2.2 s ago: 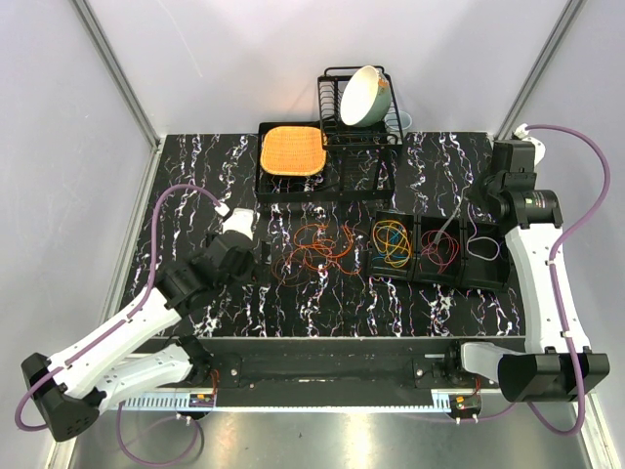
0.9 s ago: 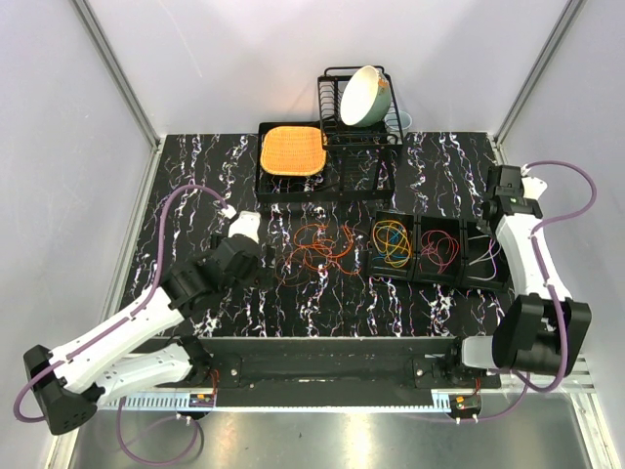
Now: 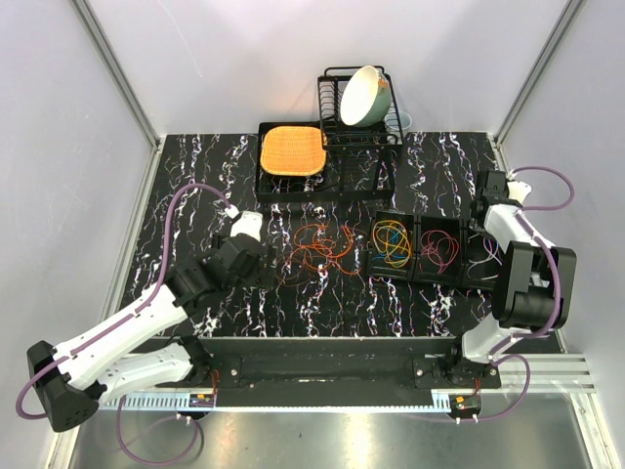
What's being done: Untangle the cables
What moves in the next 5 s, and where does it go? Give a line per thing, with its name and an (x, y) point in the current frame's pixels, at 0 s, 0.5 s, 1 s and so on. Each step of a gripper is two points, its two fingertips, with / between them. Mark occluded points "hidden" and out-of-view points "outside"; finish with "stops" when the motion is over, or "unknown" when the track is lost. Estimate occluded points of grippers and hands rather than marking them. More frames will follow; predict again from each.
orange cable: (323, 249) (323, 249) (323, 249) (323, 249) (323, 249) (323, 249) (324, 240) (335, 203) (348, 227) (351, 248) (350, 250)
left gripper: (270, 284)/(272, 253) (267, 283)/(269, 252) (266, 283)/(268, 252) (287, 269)/(291, 242) (304, 251)/(313, 235) (319, 236)/(332, 230) (316, 210)/(322, 208) (306, 169)/(308, 167) (328, 192)/(328, 189) (346, 210)/(346, 208) (348, 210)/(348, 207)
right gripper: (478, 233)/(481, 234) (475, 233)/(481, 235) (463, 216)/(483, 228) (459, 203)/(479, 213) (441, 206)/(461, 220) (426, 209)/(446, 225) (423, 207)/(443, 223) (407, 192)/(429, 211) (393, 200)/(400, 216) (379, 212)/(376, 225) (363, 220)/(358, 231)

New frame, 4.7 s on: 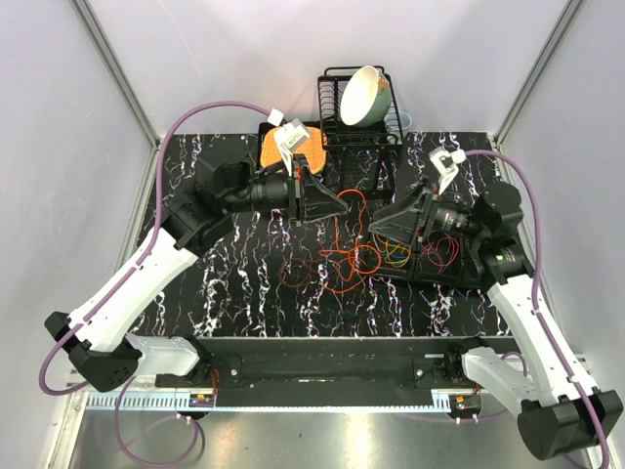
orange cable: (350, 249) (350, 251) (350, 251) (360, 266) (372, 286) (370, 269) (348, 254) (346, 252) (350, 253) (347, 253) (356, 244)
left gripper: (348, 210)/(348, 207) (349, 210)/(349, 207) (350, 210)/(350, 207) (356, 229)/(357, 226) (365, 253)/(366, 250) (363, 244)/(364, 241) (344, 219)/(344, 216) (341, 214)/(341, 211) (344, 210)/(344, 207) (344, 211)/(344, 208) (350, 215)/(350, 212)
right gripper: (373, 215)/(370, 229) (358, 223)/(352, 232) (356, 221)/(353, 227) (371, 194)/(375, 203) (393, 159)/(405, 174) (384, 179)/(399, 200) (364, 222)/(363, 231) (359, 231)/(356, 237) (353, 225)/(351, 229) (353, 218)/(352, 221) (368, 199)/(369, 201)

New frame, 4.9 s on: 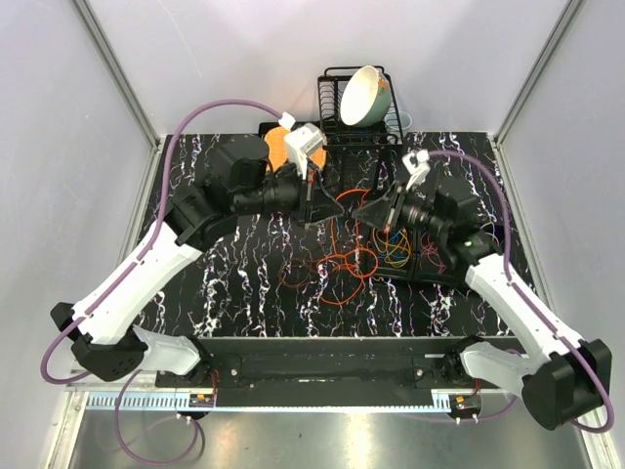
orange cable: (348, 252) (382, 215) (435, 230) (468, 240) (456, 225) (447, 228) (440, 237) (441, 243) (441, 248) (437, 251) (434, 254)
left gripper: (344, 213)/(344, 210) (369, 223)/(370, 220) (423, 205)/(424, 202) (462, 217)/(463, 214) (453, 205)/(454, 202) (443, 207)/(444, 204) (423, 225)/(436, 219) (397, 230)/(416, 225) (374, 235)/(393, 229) (333, 251)/(352, 244) (293, 264)/(312, 255)
right gripper: (353, 212)/(353, 215) (417, 154)/(418, 157) (471, 158)/(472, 161) (499, 162)/(500, 165) (464, 174)/(465, 177) (454, 181)/(456, 184) (451, 195)/(453, 198) (460, 213)/(463, 216) (458, 233)/(460, 235) (445, 234)/(448, 236) (436, 231)/(439, 235)

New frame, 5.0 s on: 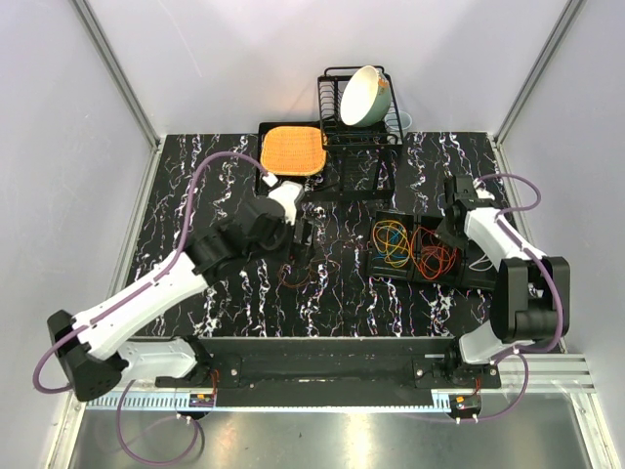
left gripper: (295, 263)/(314, 255) (275, 275)/(292, 255) (267, 280)/(281, 254) (266, 278)/(280, 253) (267, 278)/(280, 252) (267, 278)/(280, 252) (267, 278)/(280, 252) (267, 278)/(281, 252) (268, 278)/(282, 252) (284, 279)/(300, 256) (295, 278)/(315, 258)
right gripper: (436, 233)/(438, 235) (436, 221)/(447, 230) (435, 215)/(451, 227) (417, 227)/(434, 238) (410, 233)/(423, 242) (420, 236)/(430, 243) (423, 240)/(431, 245) (420, 239)/(429, 245) (416, 229)/(433, 238) (422, 221)/(441, 232) (424, 226)/(445, 234)

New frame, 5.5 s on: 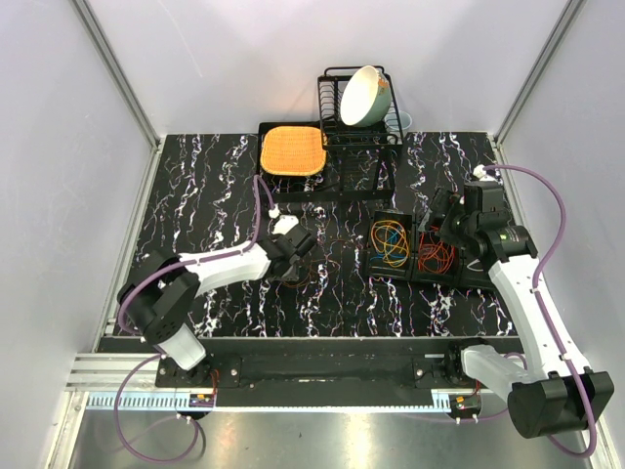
thin brown cable: (305, 268) (306, 265) (326, 230) (332, 251) (333, 259) (334, 261) (335, 263) (343, 265) (353, 219) (381, 192) (394, 205)
left gripper: (296, 274)/(310, 262) (301, 261)/(306, 256) (306, 216)/(308, 213) (311, 228)/(311, 225) (311, 236)/(312, 233) (312, 238)/(313, 235) (313, 236)/(313, 233) (305, 254)/(318, 236) (263, 283)/(279, 258) (245, 303)/(258, 277) (243, 301)/(255, 275)
right gripper: (419, 230)/(440, 237) (412, 223)/(434, 233) (388, 213)/(412, 228) (375, 203)/(378, 217) (348, 212)/(346, 222) (326, 222)/(325, 229) (323, 228)/(323, 232) (324, 230)/(324, 233) (347, 193)/(348, 196) (390, 175)/(392, 179) (402, 191)/(405, 194)

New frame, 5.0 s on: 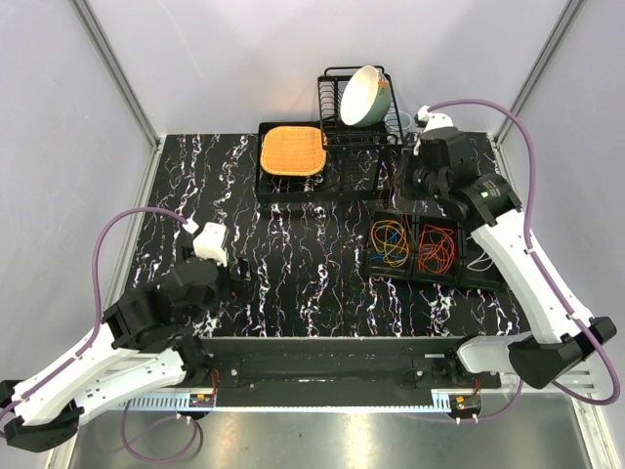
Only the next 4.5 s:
thin brown cable: (394, 205) (400, 185) (401, 174) (388, 208) (389, 225) (389, 231) (390, 241) stops
left gripper: (243, 301)/(255, 276) (241, 300)/(253, 274) (240, 299)/(252, 274) (240, 299)/(252, 274) (239, 299)/(251, 274) (239, 299)/(251, 274) (239, 299)/(251, 274) (239, 298)/(250, 272) (240, 294)/(250, 263) (241, 291)/(250, 257)
right gripper: (401, 191)/(404, 194) (410, 171)/(413, 174) (412, 159)/(415, 162) (398, 194)/(401, 197) (396, 211)/(399, 214) (391, 215)/(394, 218) (387, 229)/(394, 234) (384, 228)/(401, 237) (387, 227)/(406, 237) (390, 227)/(409, 237)

